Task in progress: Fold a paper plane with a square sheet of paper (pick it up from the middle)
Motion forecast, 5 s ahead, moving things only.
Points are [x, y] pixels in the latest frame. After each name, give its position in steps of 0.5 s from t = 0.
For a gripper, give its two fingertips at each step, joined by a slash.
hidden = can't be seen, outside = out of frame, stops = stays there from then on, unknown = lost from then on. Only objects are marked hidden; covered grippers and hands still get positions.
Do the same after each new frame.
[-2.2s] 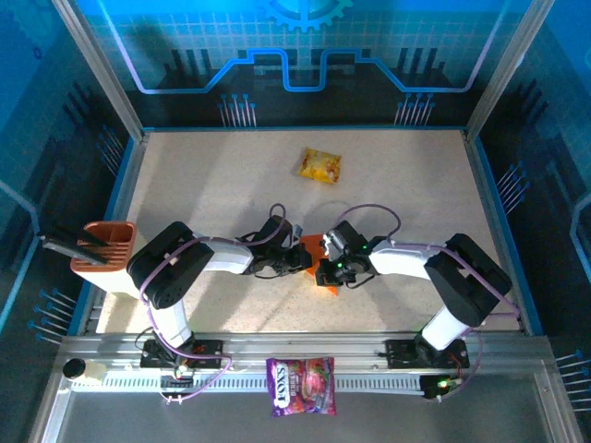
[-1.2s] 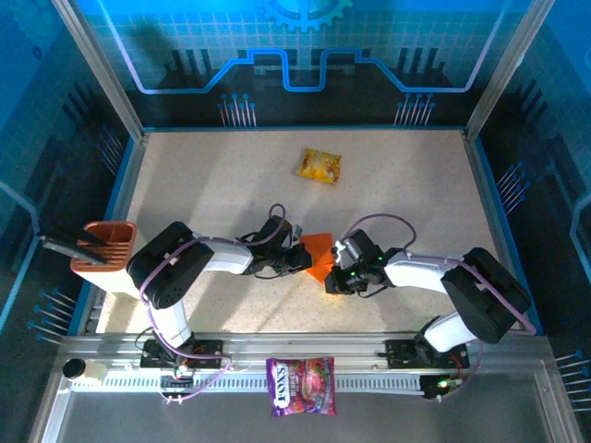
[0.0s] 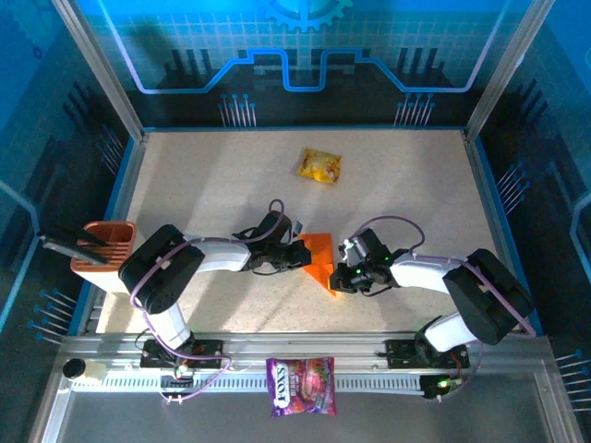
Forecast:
robot's left gripper: [311, 262]/[311, 261] [320, 276]/[320, 276] [302, 263]/[302, 263] [292, 254]/[294, 253] [293, 256]/[302, 251] [304, 254]/[310, 249] [311, 253]/[318, 248] [314, 253]/[321, 248] [314, 254]/[322, 248] [318, 251]/[324, 246] [310, 244]/[310, 244]
robot's right gripper: [331, 287]/[331, 287] [331, 287]/[331, 287] [330, 287]/[331, 287] [331, 285]/[335, 285] [334, 266]/[343, 268] [334, 262]/[344, 265] [339, 259]/[349, 261] [343, 257]/[353, 258] [344, 259]/[354, 260] [344, 259]/[354, 261] [340, 256]/[351, 255]

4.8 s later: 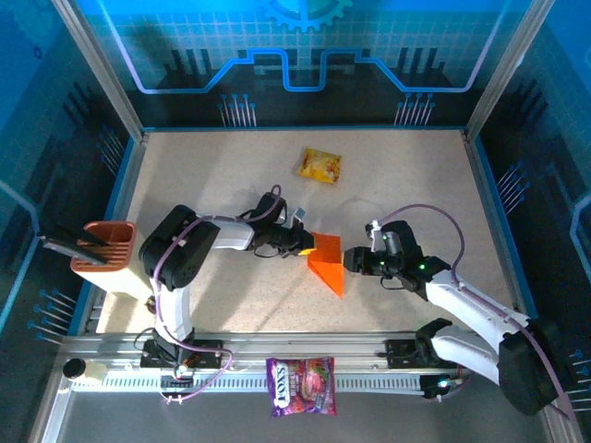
orange folded paper: [326, 260] [322, 257] [317, 254] [314, 250] [312, 251] [313, 255] [311, 254] [310, 253] stops
robot's left gripper: [316, 248]/[317, 248] [303, 237]/[304, 236] [307, 238]/[310, 236] [315, 235]/[316, 234] [316, 235]/[317, 235] [314, 240]/[319, 239] [312, 239]/[316, 238] stops
robot's right gripper: [344, 258]/[354, 259] [329, 262]/[339, 256] [330, 269]/[339, 262] [327, 268]/[337, 261] [330, 268]/[340, 261] [327, 274]/[336, 266] [323, 280]/[332, 273] [325, 275]/[330, 271] [324, 272]/[328, 269] stops

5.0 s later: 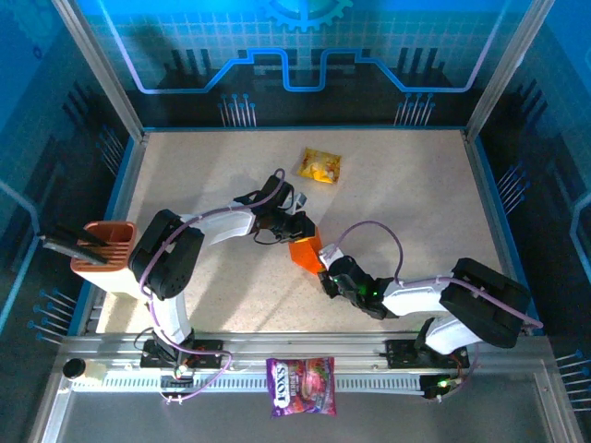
robot's left gripper: [311, 237]/[315, 236] [310, 239]/[314, 238] [307, 239]/[315, 236] [292, 228]/[308, 224] [292, 229]/[302, 225] [304, 237]/[307, 237] [310, 245]/[312, 244] stops

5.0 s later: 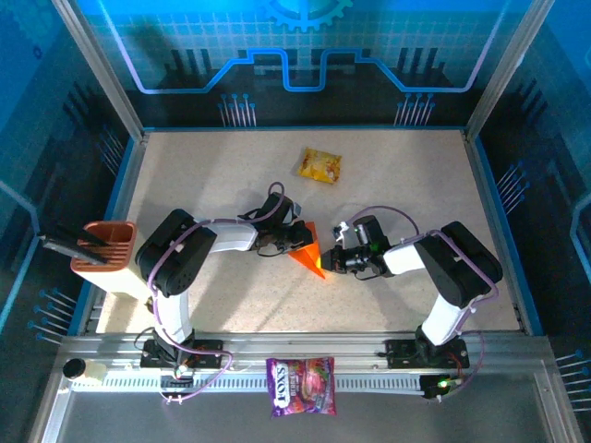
robot's right gripper: [318, 265]/[319, 265] [319, 265]/[319, 265] [318, 265]/[319, 265] [318, 265]/[319, 265] [319, 267]/[321, 267] [321, 269]/[323, 269] [324, 275]/[325, 275] [325, 277]/[325, 277] [326, 279]/[326, 279] [330, 271]/[330, 271] [309, 266]/[309, 266]

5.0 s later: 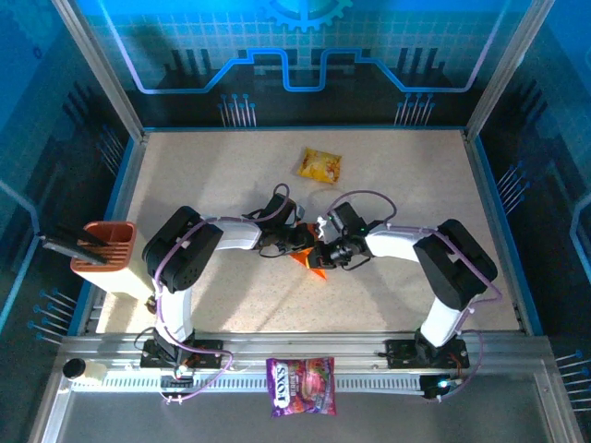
robot's left gripper: [311, 246]/[313, 245] [311, 246]/[313, 245] [312, 247]/[314, 246] [312, 246]/[314, 246] [312, 246]/[314, 246] [312, 246]/[314, 245] [316, 248]/[317, 247] [311, 249]/[312, 249] [294, 228]/[294, 228] [289, 219]/[290, 219] [308, 242]/[309, 241]
robot's right gripper: [309, 266]/[309, 266] [312, 271]/[313, 271] [321, 282]/[321, 282] [319, 267]/[319, 267] [312, 260]/[312, 260] [315, 265]/[315, 265] [318, 270]/[318, 270] stops

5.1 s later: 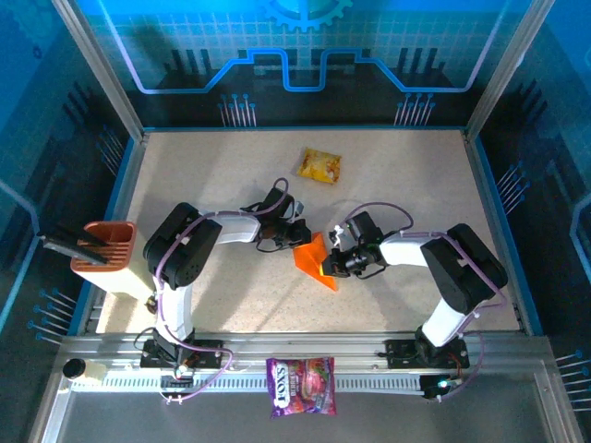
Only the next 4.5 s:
robot's left gripper: [309, 241]/[310, 241] [309, 241]/[310, 241] [309, 242]/[310, 241] [309, 241]/[309, 241] [309, 241]/[309, 241] [309, 241]/[309, 241] [308, 241]/[309, 241] [320, 238]/[321, 238] [310, 250]/[311, 250] [287, 231]/[288, 231]
robot's right gripper: [322, 273]/[322, 273] [313, 263]/[314, 263] [323, 275]/[323, 275] [328, 277]/[328, 277] [328, 284]/[328, 284] [332, 286]/[333, 286] [323, 272]/[323, 273] stops

